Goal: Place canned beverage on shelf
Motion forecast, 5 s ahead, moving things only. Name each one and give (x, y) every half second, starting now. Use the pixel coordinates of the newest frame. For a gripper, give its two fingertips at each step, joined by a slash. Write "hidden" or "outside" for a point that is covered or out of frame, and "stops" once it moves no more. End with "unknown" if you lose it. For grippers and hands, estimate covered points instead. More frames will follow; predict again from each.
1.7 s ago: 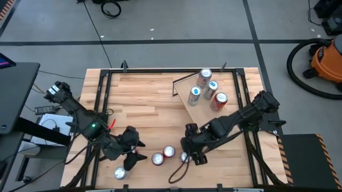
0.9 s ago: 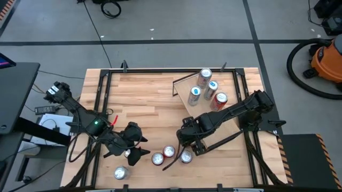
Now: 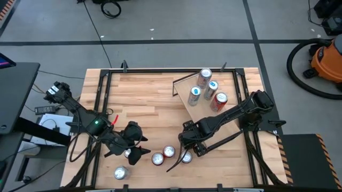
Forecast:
red soda can: hidden hidden hidden (190, 132) (196, 129) (209, 121) (224, 117) (225, 116) (224, 114) (224, 111) (223, 110)
robot's right gripper: (194, 148)/(188, 136) (192, 148)/(187, 137) (188, 143)/(186, 131) (187, 137)/(185, 123) (199, 133)/(197, 119) (214, 126)/(212, 112) (229, 122)/(228, 109) (227, 120)/(227, 107) (227, 118)/(226, 106) stops

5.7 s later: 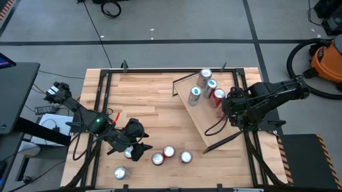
robot's left gripper: (149, 136)/(153, 147) (149, 136)/(153, 147) (149, 136)/(153, 147) (149, 137)/(153, 148) (149, 137)/(153, 148) (154, 144)/(155, 155) (148, 145)/(149, 157) (147, 145)/(149, 156) (142, 153)/(143, 164) (140, 155)/(141, 167) (142, 150)/(144, 162)
robot's right gripper: (227, 117)/(228, 103) (228, 120)/(229, 105) (226, 116)/(228, 101) (226, 117)/(229, 103) (225, 111)/(228, 96) (203, 117)/(204, 102) (189, 144)/(189, 128) (184, 159)/(182, 142) (186, 162)/(184, 146) (204, 175)/(202, 157) (208, 179)/(206, 161)

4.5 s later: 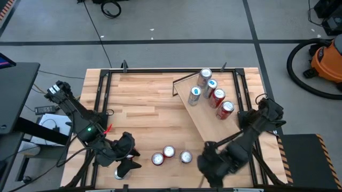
red soda can: (169, 151) (169, 151) (169, 151) (169, 151) hidden hidden hidden hidden hidden hidden (195, 112)
robot's left gripper: (140, 155)/(141, 167) (142, 150)/(144, 162) (143, 151)/(145, 163) (142, 151)/(144, 163) (140, 152)/(142, 162) stops
robot's right gripper: (204, 175)/(202, 157) (208, 179)/(206, 161) (189, 172)/(187, 154) (171, 161)/(169, 144) (169, 161)/(165, 145) (170, 159)/(166, 145) (170, 157)/(167, 145) (166, 143)/(167, 130) (171, 128)/(176, 116) (178, 122)/(188, 112) (192, 114)/(202, 107)

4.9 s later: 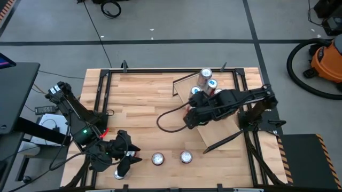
red soda can: (192, 112) (205, 110) stops
robot's left gripper: (141, 150)/(142, 160) (143, 146)/(145, 156) (144, 144)/(147, 153) stops
robot's right gripper: (188, 116)/(198, 108) (202, 113)/(213, 106) (199, 112)/(209, 106) (199, 112)/(209, 105) (198, 112)/(210, 105) (199, 111)/(210, 104) (198, 108)/(208, 99) (196, 130)/(202, 117) (194, 132)/(200, 120) (194, 131)/(200, 119) (194, 129)/(200, 117)

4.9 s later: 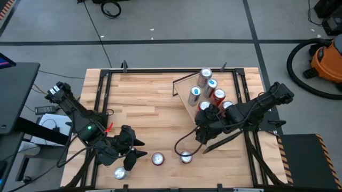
robot's left gripper: (145, 144)/(147, 153) (145, 144)/(147, 153) (145, 144)/(147, 153) (145, 144)/(147, 153) (145, 145)/(148, 154) (146, 145)/(148, 154) (146, 145)/(148, 154) (139, 148)/(141, 157) (130, 147)/(132, 158) stops
robot's right gripper: (194, 130)/(200, 117) (195, 127)/(201, 115) (195, 125)/(201, 113) (188, 136)/(193, 124) (175, 147)/(178, 137) (175, 160)/(179, 150) (180, 165)/(181, 152) (183, 162)/(186, 146) (187, 149)/(191, 133) stops

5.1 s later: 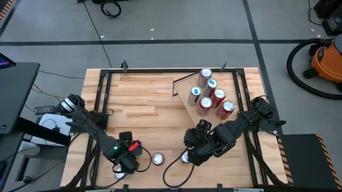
red soda can: hidden hidden hidden hidden hidden hidden (157, 142) (159, 140) (162, 139) stops
robot's left gripper: (132, 145)/(133, 157) (136, 138)/(143, 147) (142, 135)/(152, 142) (149, 135)/(152, 147) (155, 135)/(154, 149) (156, 132)/(155, 148) (146, 130)/(146, 145) (156, 130)/(159, 145) (162, 129)/(166, 143) (156, 126)/(159, 141) (151, 121)/(155, 135)

